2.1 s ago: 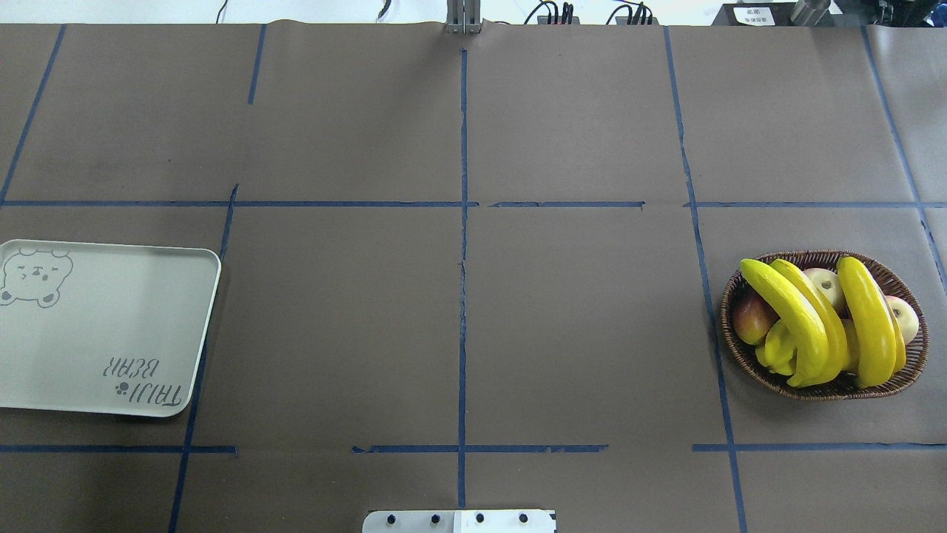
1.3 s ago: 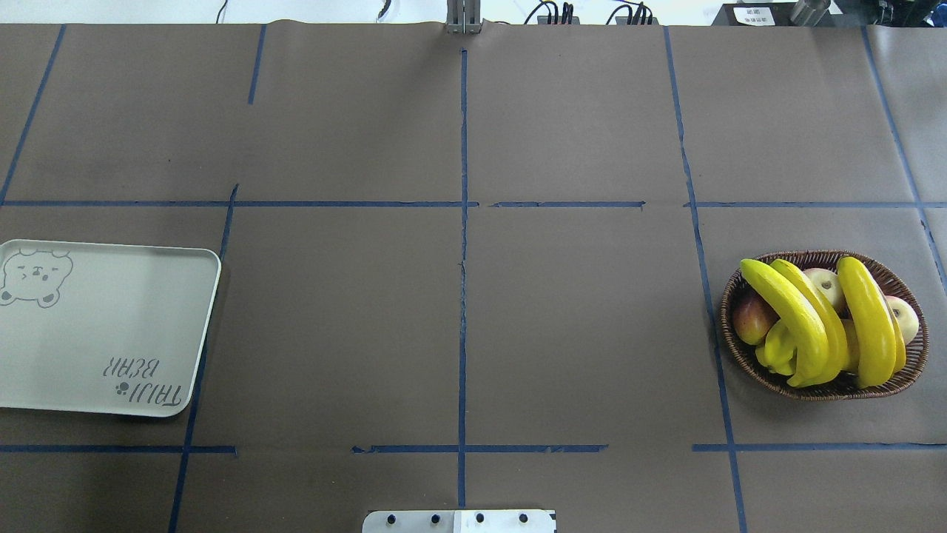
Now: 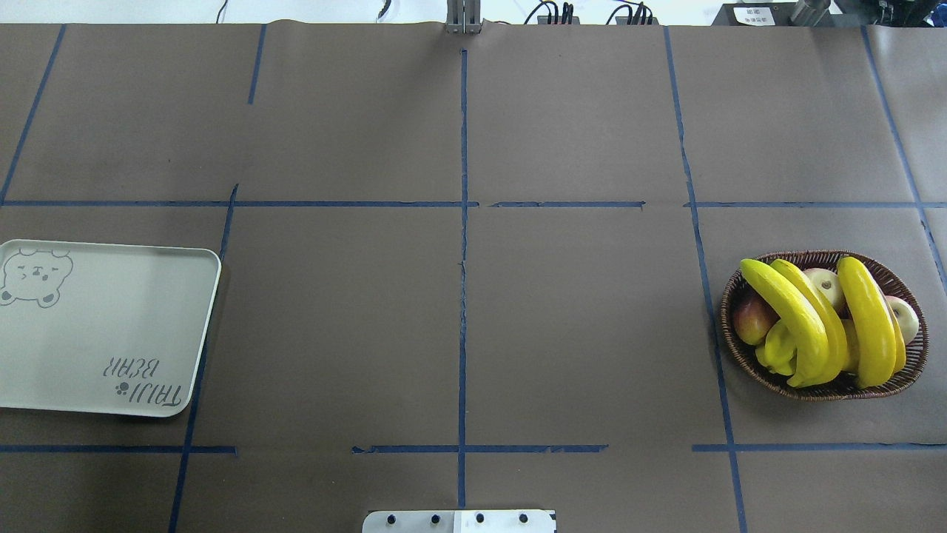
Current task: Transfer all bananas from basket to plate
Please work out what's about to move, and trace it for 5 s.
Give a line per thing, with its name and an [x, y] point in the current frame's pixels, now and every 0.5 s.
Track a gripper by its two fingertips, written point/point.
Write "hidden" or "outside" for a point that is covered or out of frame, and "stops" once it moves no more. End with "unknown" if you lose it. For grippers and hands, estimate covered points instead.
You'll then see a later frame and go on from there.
thick yellow banana: [869, 321] [869, 321] [869, 321] [869, 321] [869, 321] [874, 321] [897, 322] [920, 322] [924, 295] [851, 207] [696, 127]
robot's right gripper: outside [882, 204]/outside [841, 255]/[907, 256] [840, 276]/[906, 276] [832, 287]/[896, 283] [835, 296]/[889, 292] [836, 300]/[880, 297] [870, 295]/[902, 293] [905, 254]/[941, 250] [801, 146]/[835, 147] [684, 94]/[712, 99]

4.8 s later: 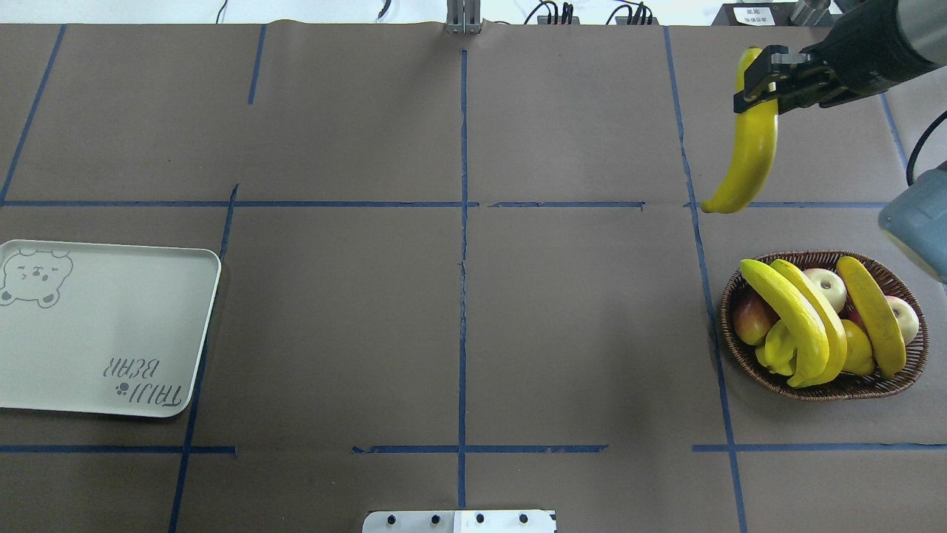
thick yellow banana: [750, 133] [633, 119] [588, 111] [554, 105] [521, 100] [501, 108] [482, 110] [471, 105] [470, 96] [458, 74] [412, 67]
robot's left gripper: outside [47, 120]/[100, 107] [196, 135]/[238, 92] [305, 169]/[331, 107] [386, 213]/[407, 148] [409, 208]/[426, 142] [427, 198]/[440, 130] [449, 195]/[459, 130] [451, 169]/[454, 136] [441, 153]/[442, 120] [377, 136]/[384, 105]
robot's right gripper: [733, 105]/[763, 109] [623, 87]/[652, 95] [555, 96]/[581, 108] [528, 88]/[556, 101] [509, 82]/[539, 92] [483, 93]/[514, 102] [468, 97]/[499, 106] [459, 92]/[491, 101] [458, 90]/[490, 100] [441, 89]/[512, 109] [445, 99]/[520, 114]

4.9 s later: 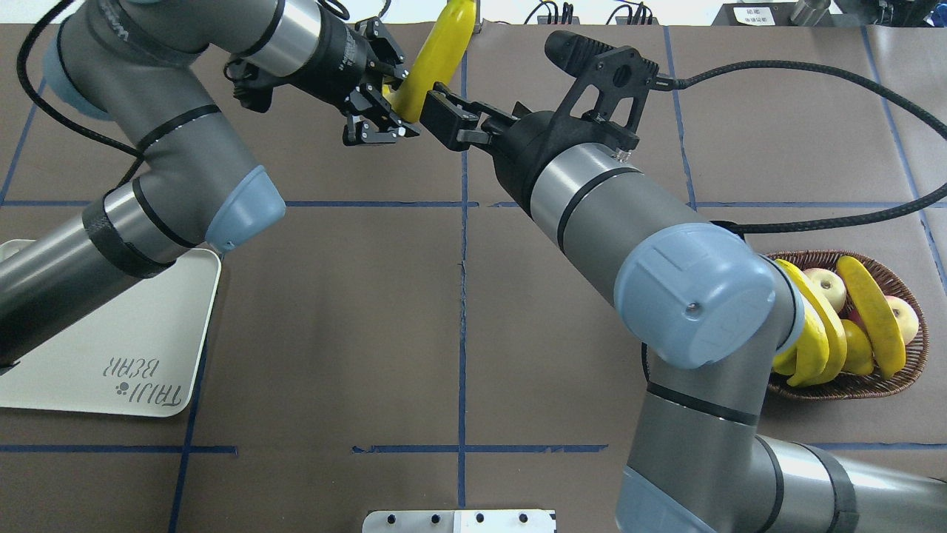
thick yellow banana: [435, 59] [309, 103] [185, 147] [93, 214] [9, 278] [14, 302] [18, 318] stops
robot's left gripper: [396, 134]/[401, 102] [278, 161]/[294, 132] [145, 179]/[167, 158] [16, 222]/[44, 213] outside/[3, 250] outside/[8, 283] outside/[17, 294] outside/[48, 296] [26, 260]/[91, 254] [37, 248]/[105, 240] [41, 245]/[109, 238]
robot's right gripper: [441, 95]/[515, 111] [487, 115]/[558, 125] [568, 132]/[641, 125] [636, 148]/[711, 134] [656, 160]/[730, 147] [658, 162]/[731, 150] [661, 160]/[734, 148] [701, 171]/[772, 157] [766, 229]/[832, 213] [762, 268]/[823, 256] [748, 299]/[808, 283]

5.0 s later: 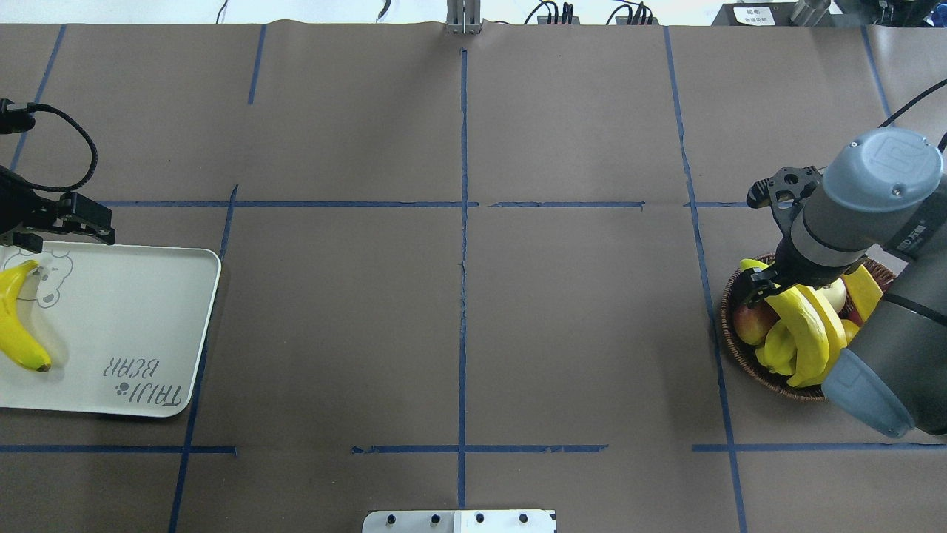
long yellow banana: [792, 317] [792, 317] [793, 314] [808, 307] [782, 271] [689, 168] [625, 82] [585, 63] [547, 71] [532, 74] [531, 74]
robot's left gripper: [41, 245]/[109, 238] [41, 244]/[109, 237] [41, 244]/[109, 237] [42, 244]/[110, 236] [65, 239]/[132, 226] [154, 236]/[215, 204] [272, 232]/[319, 176] [350, 204]/[374, 135] [413, 183]/[419, 111] [457, 174]/[449, 103] [503, 193]/[492, 120]
robot's right gripper: [748, 302]/[809, 284] [758, 311]/[814, 293] [774, 306]/[801, 296] [793, 296]/[822, 285] [750, 243]/[781, 233] [652, 145]/[685, 147] [626, 45]/[661, 50] [575, 43]/[612, 51] [525, 70]/[562, 76] [517, 73]/[554, 79] [513, 71]/[551, 78]

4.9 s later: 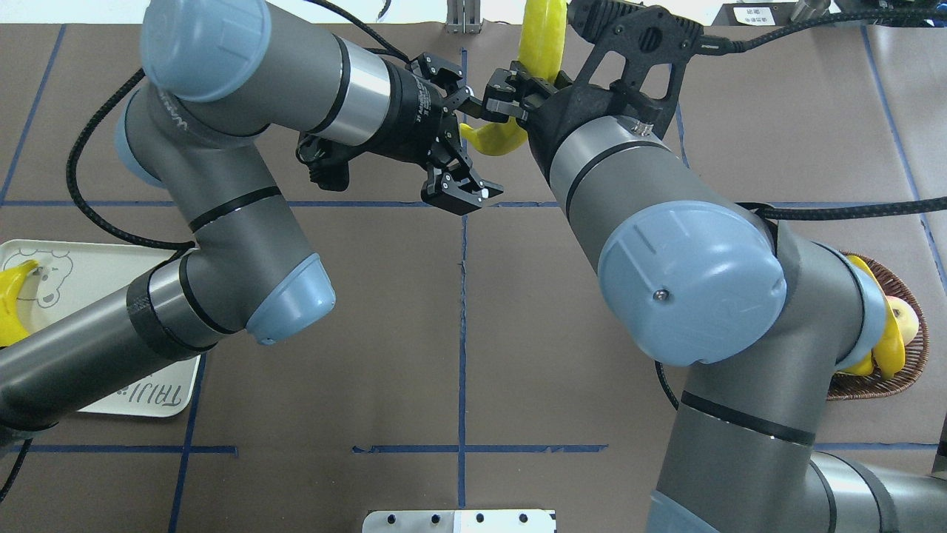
long yellow banana: [531, 74] [529, 74] [527, 75] [528, 74] [478, 61] [417, 95] [353, 144] [243, 222] [132, 278] [92, 289] [61, 293]
robot's left gripper: [494, 189]/[484, 117] [519, 199]/[508, 124] [518, 181]/[511, 141] [517, 172]/[512, 143] [471, 143]/[467, 114] [386, 174]/[392, 148] [293, 206]/[307, 185] [182, 243]/[201, 231] [86, 264]/[109, 259] [36, 258]/[62, 257] [15, 260]/[44, 261]
robot's right gripper: [514, 71]/[552, 78] [512, 70]/[549, 77] [512, 69]/[551, 76] [495, 72]/[578, 88] [523, 101]/[608, 115] [587, 169]/[668, 177] [661, 193]/[745, 191] [673, 202]/[755, 200] stops

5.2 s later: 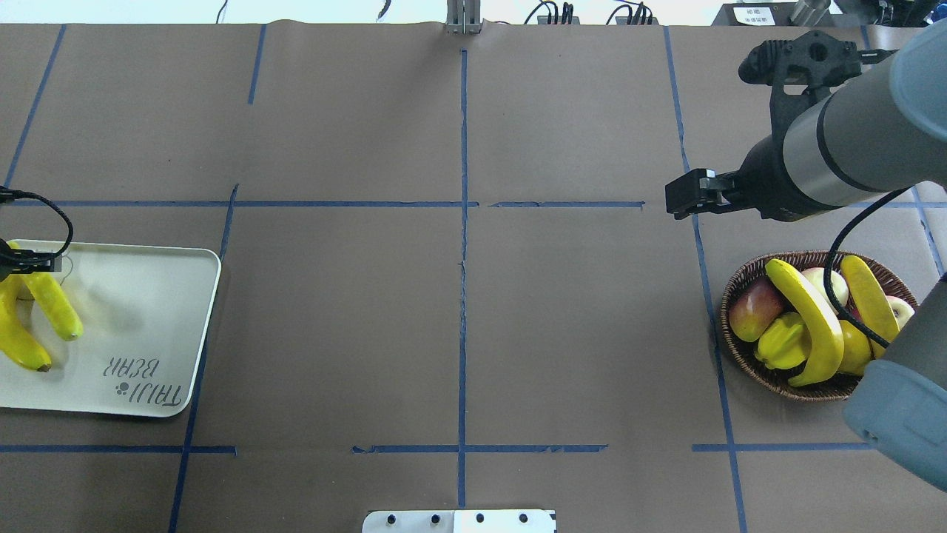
curved yellow banana: [812, 320] [812, 320] [812, 320] [812, 320] [812, 320] [811, 314] [809, 302] [807, 291] [759, 216] [690, 117] [602, 130]
robot's left gripper: [9, 260]/[48, 261] [5, 256]/[71, 260] [11, 259]/[80, 264] [8, 257]/[81, 262] [12, 256]/[85, 261] [14, 256]/[87, 261] [14, 255]/[87, 261] [15, 255]/[88, 260] [65, 257]/[134, 254] [183, 245]/[240, 211] [309, 245]/[340, 179]
robot's right gripper: [680, 212]/[759, 210] [750, 240]/[827, 229] [796, 251]/[867, 236] [799, 263]/[860, 252] [787, 283]/[844, 271] [779, 299]/[833, 287] [787, 301]/[813, 295] [788, 278]/[813, 273] [748, 177]/[776, 175] [647, 77]/[677, 83] [556, 83]/[584, 99]

